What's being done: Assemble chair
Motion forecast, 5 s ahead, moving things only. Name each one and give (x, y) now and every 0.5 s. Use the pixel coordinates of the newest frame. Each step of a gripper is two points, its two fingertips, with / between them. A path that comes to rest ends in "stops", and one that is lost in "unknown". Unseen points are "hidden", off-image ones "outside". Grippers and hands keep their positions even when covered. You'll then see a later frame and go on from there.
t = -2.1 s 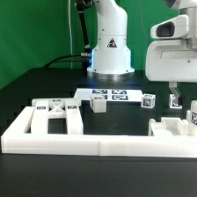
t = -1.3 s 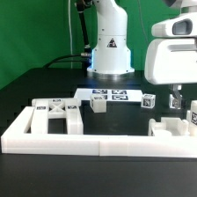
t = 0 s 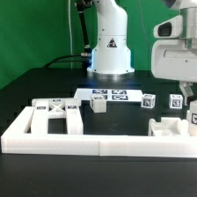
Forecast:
white chair seat: (176, 132) (176, 132) (176, 132) (176, 132) (176, 132) (175, 131) (170, 130) (159, 128) stops
white chair leg: (195, 119) (195, 119) (195, 119) (195, 119) (195, 119) (195, 119) (191, 119) (171, 118) (172, 118) stops
gripper: (194, 106)/outside (195, 105)/outside (191, 104)/outside (186, 106)/outside (187, 108)/outside (195, 108)/outside (185, 106)/outside (167, 104)/(181, 107) (163, 101)/(189, 108) (159, 86)/(195, 91) (158, 84)/(194, 89)

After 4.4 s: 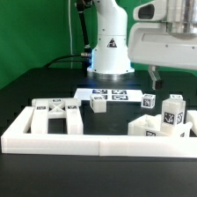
gripper: (162, 89)/(195, 95) (158, 84)/(194, 89) (141, 76)/(176, 78) (131, 78)/(165, 80) (100, 87)/(132, 88) (100, 88)/(130, 88) (94, 91)/(123, 90) (89, 94)/(116, 93) (94, 94)/(121, 92) (86, 91)/(113, 90) (85, 94)/(112, 93)

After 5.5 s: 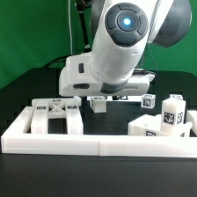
white chair leg: (98, 103) (98, 103) (99, 103) (100, 98) (101, 86) (101, 74) (102, 73) (104, 73) (116, 77) (124, 82) (132, 88)
gripper: (86, 98)/(112, 98) (88, 101)/(113, 100) (89, 104)/(114, 104) (96, 105)/(107, 104) (97, 95)/(109, 94) (96, 75)/(108, 75) (101, 63)/(115, 63) (100, 64)/(114, 65) (117, 61)/(132, 62) (114, 64)/(129, 66) (141, 73)/(157, 74)

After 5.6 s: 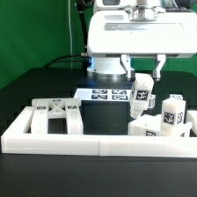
white chair seat: (159, 129) (159, 129) (159, 129) (159, 129) (159, 129) (159, 129) (159, 129) (160, 129) (161, 129) (163, 127) (163, 127)
white chair leg: (173, 118) (173, 118) (173, 118) (173, 118) (173, 118) (173, 118) (173, 118) (174, 118) (177, 118) (181, 117) (181, 117)
white chair leg: (141, 95) (135, 95) (135, 97) (137, 99) (137, 100) (139, 100) (143, 102) (144, 105) (145, 108) (147, 109) (147, 109)
gripper: (135, 80)/(151, 80) (134, 79)/(150, 79) (131, 83)/(147, 83) (127, 83)/(143, 83) (129, 84)/(144, 85) (134, 86)/(149, 86) (136, 86)/(151, 86) (138, 93)/(153, 92) (139, 94)/(154, 94) (140, 96)/(154, 96) (132, 98)/(161, 97)

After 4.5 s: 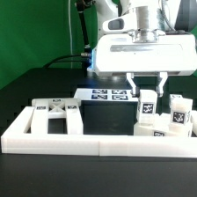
white chair seat: (163, 127) (163, 127) (163, 127) (163, 127) (163, 127) (163, 127) (164, 127) (166, 126) (171, 125) (173, 126) (173, 126)
white chair leg: (181, 117) (181, 117) (181, 117) (181, 117) (181, 117) (181, 117) (183, 116) (186, 115) (191, 113) (194, 113) (194, 113)
white chair leg: (147, 109) (147, 109) (147, 109) (147, 109) (147, 109) (147, 109) (148, 109) (150, 109) (155, 109) (159, 110) (160, 110)
gripper: (140, 96)/(154, 96) (132, 98)/(161, 97) (123, 88)/(157, 87) (124, 90)/(157, 88) (131, 94)/(164, 89) (132, 99)/(165, 95) (142, 100)/(157, 97) (142, 99)/(158, 98) (147, 99)/(162, 99) (153, 99)/(165, 100) (155, 98)/(167, 101)

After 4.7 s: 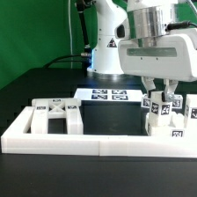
white chair leg: (160, 110) (159, 110) (159, 110) (159, 110) (159, 111) (159, 111) (158, 112) (160, 113) (161, 114) stops
gripper: (155, 99)/(166, 101) (153, 98)/(171, 101) (147, 99)/(180, 99) (144, 100)/(178, 97) (145, 102)/(176, 97) (153, 101)/(167, 98) (151, 101)/(166, 100) (154, 100)/(165, 101) (146, 100)/(173, 101) (143, 101)/(179, 99) (146, 102)/(179, 99)

